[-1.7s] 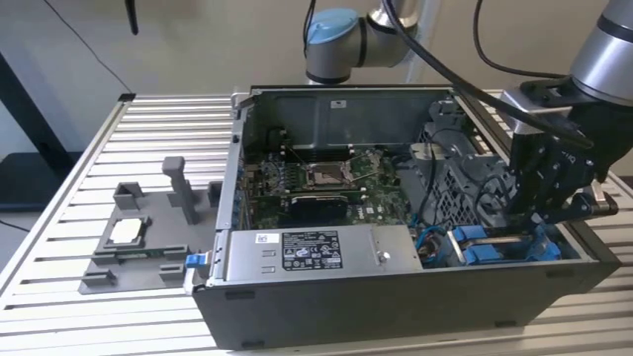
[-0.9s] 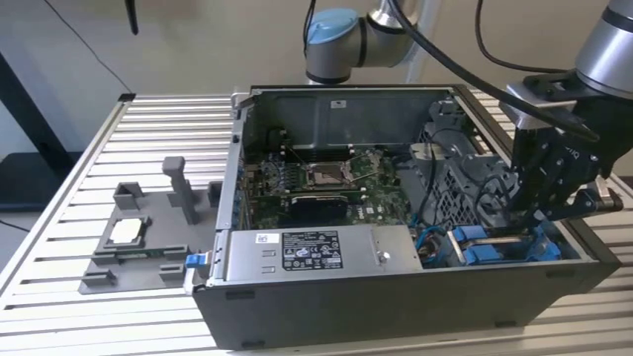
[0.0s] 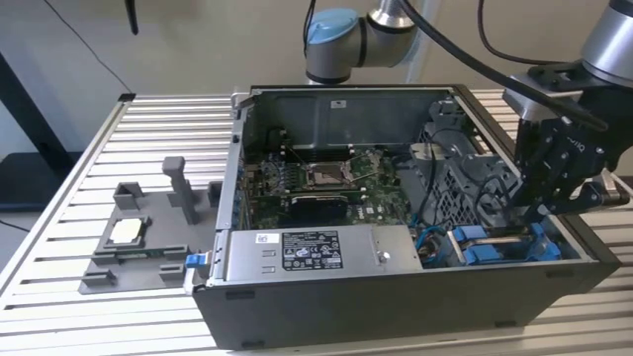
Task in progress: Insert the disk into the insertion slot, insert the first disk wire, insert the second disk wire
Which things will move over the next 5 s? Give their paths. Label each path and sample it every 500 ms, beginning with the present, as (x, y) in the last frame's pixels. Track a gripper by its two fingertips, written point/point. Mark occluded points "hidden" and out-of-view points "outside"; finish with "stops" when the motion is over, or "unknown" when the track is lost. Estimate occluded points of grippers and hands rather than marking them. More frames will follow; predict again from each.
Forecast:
gripper: (522, 201)/(532, 215) (523, 199)/(534, 213) (524, 197)/(535, 212) (527, 194)/(538, 209) (527, 189)/(538, 204) (527, 184)/(537, 199) (531, 183)/(541, 198) (534, 181)/(544, 196) (539, 176)/(550, 191) (542, 175)/(552, 190) (544, 173)/(555, 187)

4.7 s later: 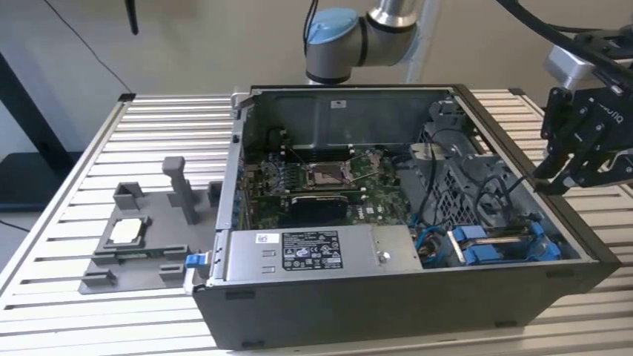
gripper: (543, 174)/(553, 189) (545, 172)/(555, 186) (541, 170)/(551, 184) (541, 170)/(551, 184) (539, 172)/(549, 186) stops

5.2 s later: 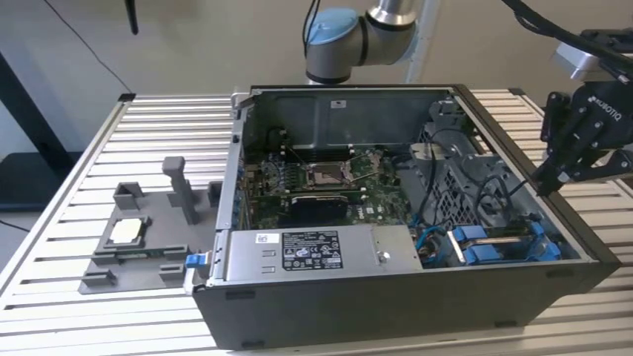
black disk cable with connector: (504, 197) (504, 197) (504, 197) (504, 196) (503, 196) (503, 196) (502, 194) (501, 191) (498, 188) (496, 185) (492, 183)
gripper: (540, 177)/(547, 186) (544, 180)/(551, 189) (541, 180)/(548, 188) (540, 180)/(547, 188) (541, 180)/(546, 187) (542, 182)/(545, 185) (540, 182)/(543, 185) (536, 180)/(538, 183) (532, 176)/(535, 180) (528, 173)/(531, 177) (523, 172)/(525, 175)

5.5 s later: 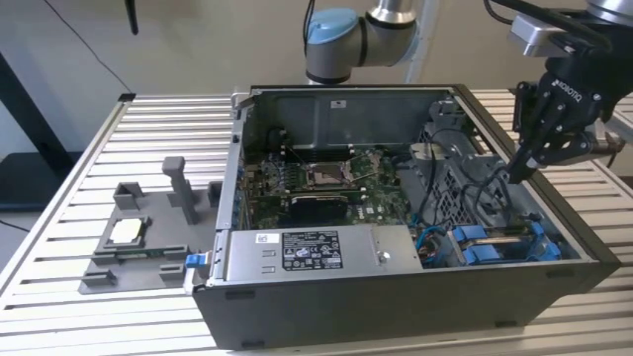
black disk cable with connector: (488, 181) (483, 182) (479, 182) (478, 183) (476, 183) (475, 185) (475, 187) (477, 190) (479, 193) (481, 196) (480, 199)
gripper: (517, 170)/(520, 174) (511, 170)/(513, 173) (503, 170)/(506, 173) (501, 171)/(503, 174) (498, 173)/(500, 176) (496, 176)/(499, 179) (497, 180)/(500, 184) (501, 187)/(503, 190) (503, 192)/(505, 196) (504, 197)/(506, 201) (503, 201)/(506, 205)

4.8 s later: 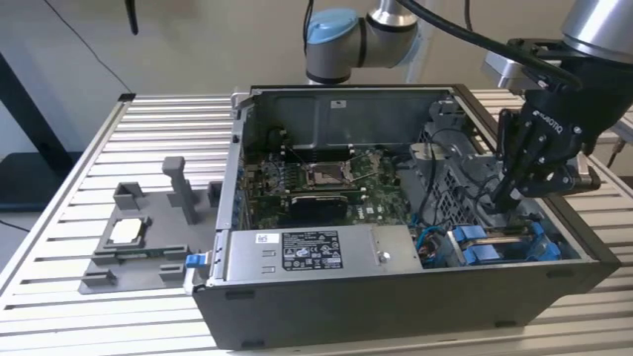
gripper: (504, 200)/(507, 203) (501, 203)/(504, 207) (500, 207)/(502, 211) (504, 214)/(507, 218) stops

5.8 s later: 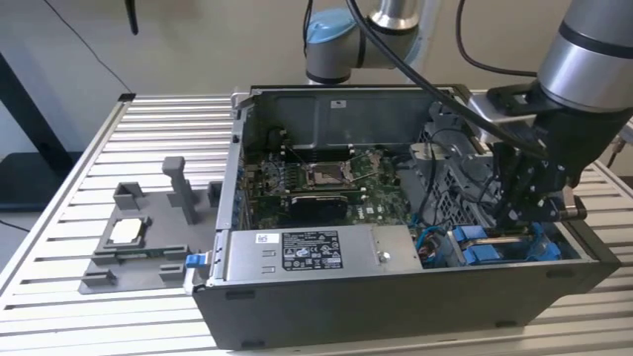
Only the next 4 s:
gripper: (504, 215)/(506, 219) (503, 215)/(505, 219) (502, 216)/(505, 220) (501, 219)/(503, 223) (499, 216)/(504, 225) (503, 210)/(509, 219) (507, 204)/(514, 213) (511, 200)/(517, 209) (516, 192)/(523, 201)

